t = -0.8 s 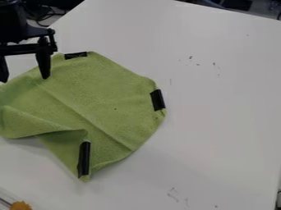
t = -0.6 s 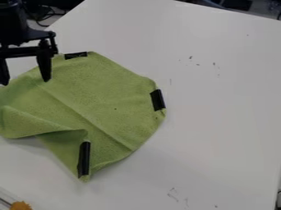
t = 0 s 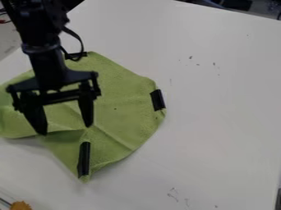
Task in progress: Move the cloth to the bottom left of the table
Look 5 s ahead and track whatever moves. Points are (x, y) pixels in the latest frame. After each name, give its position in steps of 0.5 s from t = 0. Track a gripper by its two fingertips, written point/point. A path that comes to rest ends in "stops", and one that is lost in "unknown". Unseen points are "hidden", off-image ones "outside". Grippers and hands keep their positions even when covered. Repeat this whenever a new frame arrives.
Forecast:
black robot gripper: (43, 135)/(89, 127) (60, 170)/(103, 159) (73, 174)/(114, 164) (82, 173)/(110, 166) (90, 172)/(105, 167) (87, 172)/(111, 165) (80, 173)/(116, 164) (79, 175)/(113, 166) (81, 173)/(105, 166) (87, 170)/(99, 165) (81, 174)/(89, 170)

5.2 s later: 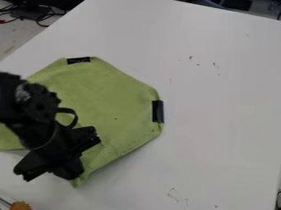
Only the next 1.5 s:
green cloth with black tape: (77, 117) (75, 123) (73, 129) (71, 135)
black robot gripper: (71, 178)/(79, 175) (63, 164)/(83, 161) (56, 150)/(87, 148) (48, 136)/(91, 134)

